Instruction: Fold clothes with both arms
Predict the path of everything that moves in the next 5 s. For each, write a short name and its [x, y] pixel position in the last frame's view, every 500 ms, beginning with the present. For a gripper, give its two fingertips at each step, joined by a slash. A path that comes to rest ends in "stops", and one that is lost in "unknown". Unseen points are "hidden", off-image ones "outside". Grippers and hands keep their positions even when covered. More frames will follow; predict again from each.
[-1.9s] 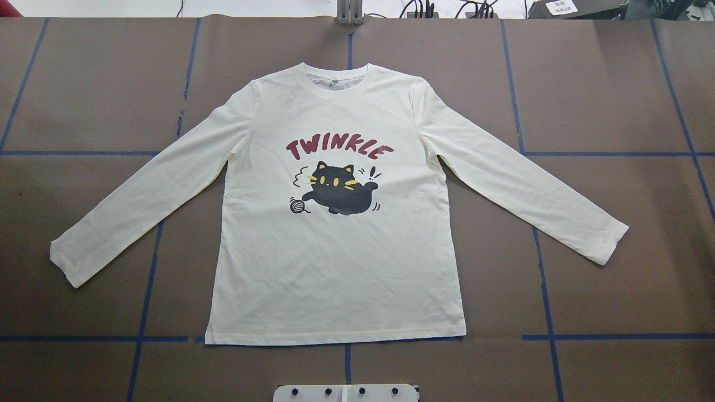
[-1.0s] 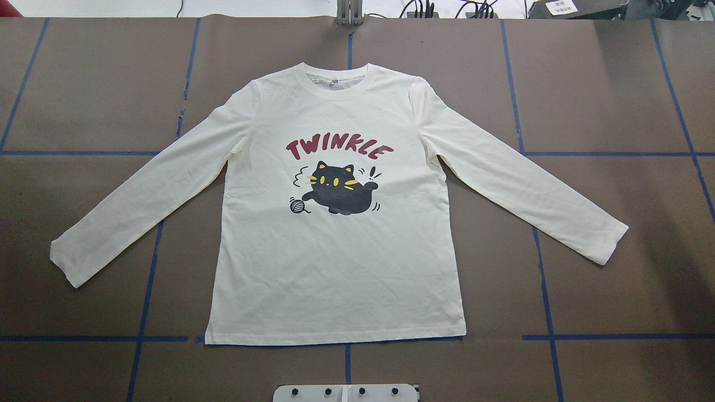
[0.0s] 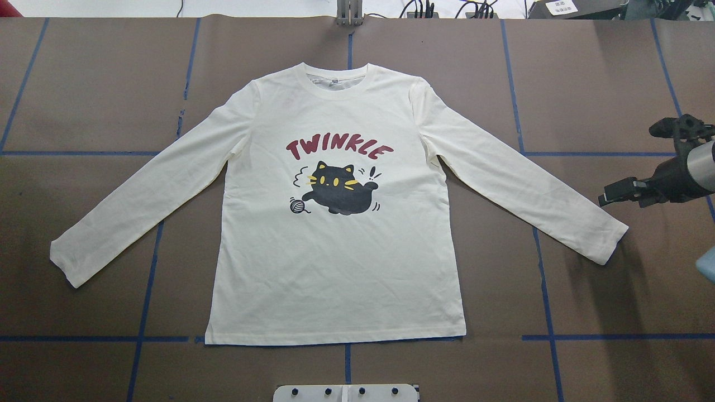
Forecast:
white long-sleeve shirt with cat print: [337, 204] [337, 204] [337, 204] [337, 204] [337, 204] [337, 204] [333, 204] [326, 202] [319, 201] [315, 203] [313, 203]
robot's right gripper: [601, 202]/[638, 202] [603, 225]/[640, 225] [596, 239]/[634, 237] [596, 244]/[627, 242] [603, 244]/[616, 243] [604, 239]/[604, 239] [571, 206]/[571, 206] [475, 118]/[476, 118] [349, 33]/[350, 33] [263, 60]/[264, 60] [219, 76]/[220, 76]

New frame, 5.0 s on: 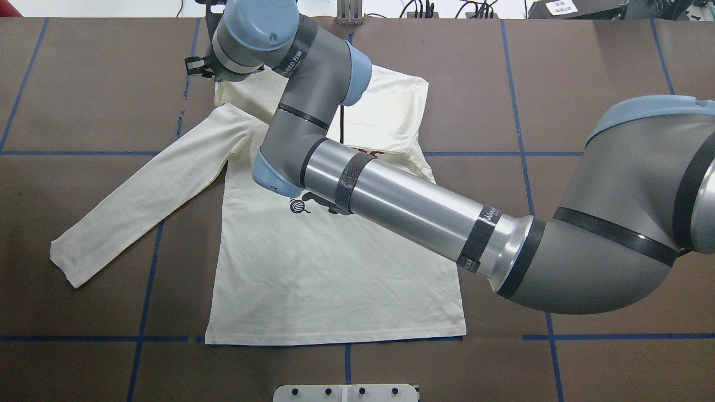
robot's left gripper: outside outside outside outside outside/[41, 178] [51, 262]/[90, 242] [44, 269]/[85, 249] [44, 267]/[84, 250] [42, 268]/[83, 251] [52, 265]/[80, 253] [58, 262]/[78, 254]
robot's right gripper: [218, 77]/[219, 77] [209, 89]/[210, 89] [192, 105]/[223, 102] [231, 92]/[279, 92] [395, 77]/[439, 74] [512, 83]/[555, 76] [524, 88]/[567, 81] stops

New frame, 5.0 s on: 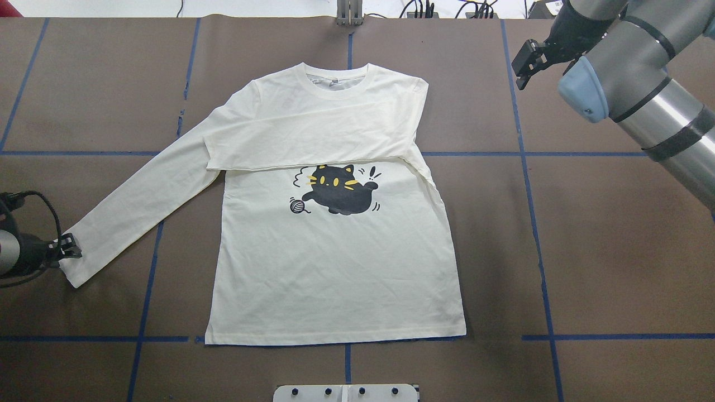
white long-sleeve shirt with cat print: [313, 205] [313, 205] [313, 205] [313, 205] [313, 205] [317, 205] [322, 205] [330, 205] [335, 206] stops
robot's left gripper: [58, 262]/[78, 254] [47, 266]/[82, 251] [44, 268]/[82, 252] [59, 266]/[78, 256] [75, 260]/[76, 259] [106, 239]/[107, 239] [166, 157]/[167, 156] [285, 77]/[286, 76] [370, 92]/[371, 92] [424, 115]/[426, 114] [396, 132]/[425, 120]
robot's right gripper: [520, 87]/[563, 80] [519, 88]/[561, 81] [519, 88]/[561, 81] [519, 86]/[562, 80] [520, 85]/[563, 80] [545, 101]/[589, 96] [589, 132]/[632, 127] [602, 147]/[645, 141] [600, 146]/[643, 141] [594, 145]/[637, 140] [585, 141]/[627, 136]

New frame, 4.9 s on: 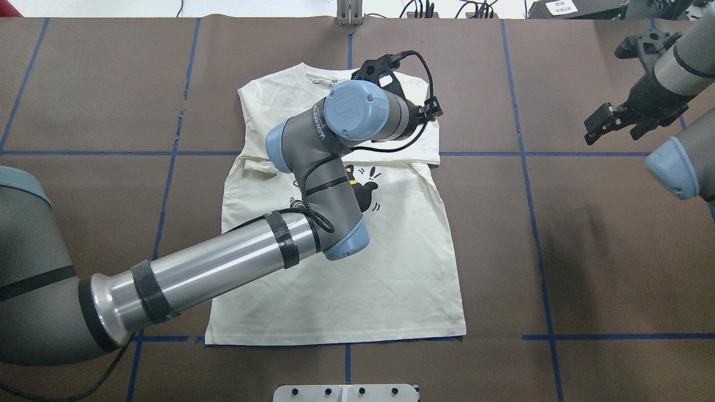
robot's left gripper: [403, 129]/[429, 118] [351, 146]/[389, 133] [250, 183]/[293, 181] [192, 203]/[238, 205] [193, 202]/[239, 204] [194, 201]/[240, 204] [195, 202]/[241, 205] [197, 210]/[243, 210] [217, 298]/[262, 286] [192, 329]/[234, 318] [188, 340]/[227, 328]
robot's right gripper: [588, 141]/[630, 136] [547, 149]/[588, 148] [484, 188]/[525, 192] [431, 281]/[474, 287] [432, 313]/[475, 318] [438, 320]/[473, 324] [452, 325]/[456, 325] [452, 323]/[453, 323] [454, 318]/[455, 318] [452, 313]/[453, 313] [452, 311]/[453, 311]

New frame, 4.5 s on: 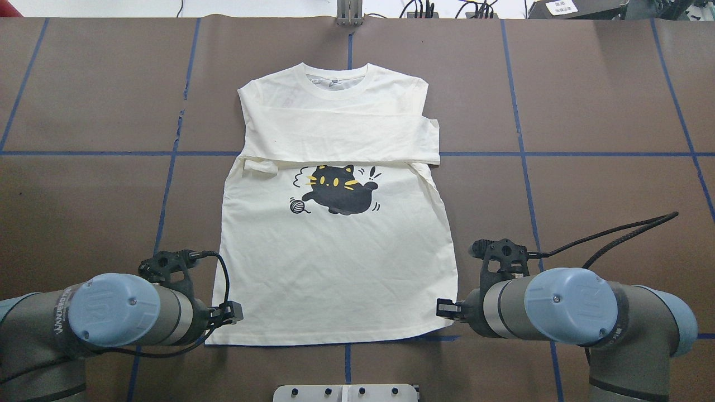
white long-sleeve shirt with cat print: [336, 207] [336, 207] [336, 207] [336, 207] [336, 207] [340, 218] [350, 248] [355, 265] [349, 236] [345, 213] [343, 203]
robot's left gripper: [193, 329]/[234, 318] [188, 340]/[227, 328] [193, 341]/[226, 331] [202, 339]/[224, 333] [216, 336]/[217, 336] [218, 339]/[219, 338] [222, 390]/[224, 389] outside [220, 323]/[221, 323] [211, 232]/[213, 232] [205, 193]/[206, 193]
robot's right gripper: [452, 313]/[453, 313] [452, 311]/[453, 311] [452, 309]/[453, 310] [452, 308]/[453, 308] [453, 307]/[454, 307] [464, 315]/[465, 315] [495, 359]/[496, 359] [501, 373]/[502, 373] [465, 270]/[467, 271] [461, 186]/[462, 187] [468, 154]/[469, 154]

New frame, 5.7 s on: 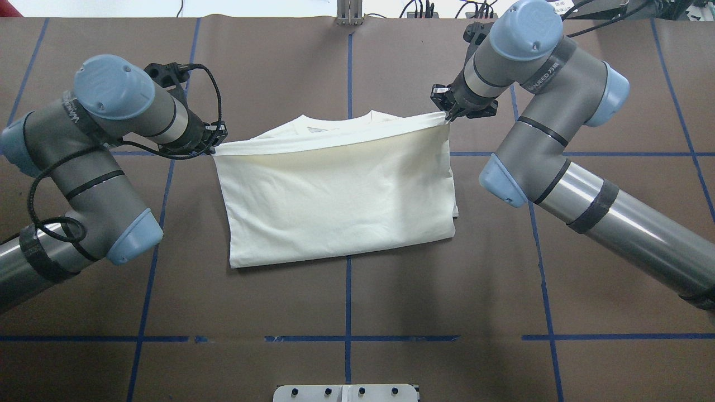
white long-sleeve shirt with cat print: [340, 189] [341, 188] [341, 189] [341, 189] [341, 189] [341, 189] [341, 189] [350, 195] [391, 232] [417, 266] [422, 275]
robot's left gripper: [211, 150]/[212, 150] [225, 143]/[226, 143] [217, 143]/[230, 138] [197, 137]/[236, 123] [197, 135]/[237, 120] [198, 133]/[239, 119] [197, 135]/[238, 121] [196, 136]/[237, 122] [199, 137]/[240, 122] [211, 145]/[252, 132] [247, 203]/[287, 189]
robot's right gripper: [449, 117]/[450, 117] [442, 111]/[443, 111] [439, 113]/[452, 116] [429, 125]/[467, 134] [428, 192]/[468, 200] [433, 213]/[471, 220] [446, 219]/[455, 221] [458, 230]/[458, 230] [495, 301]/[495, 301] [497, 387]/[501, 387] [452, 343]/[487, 349]

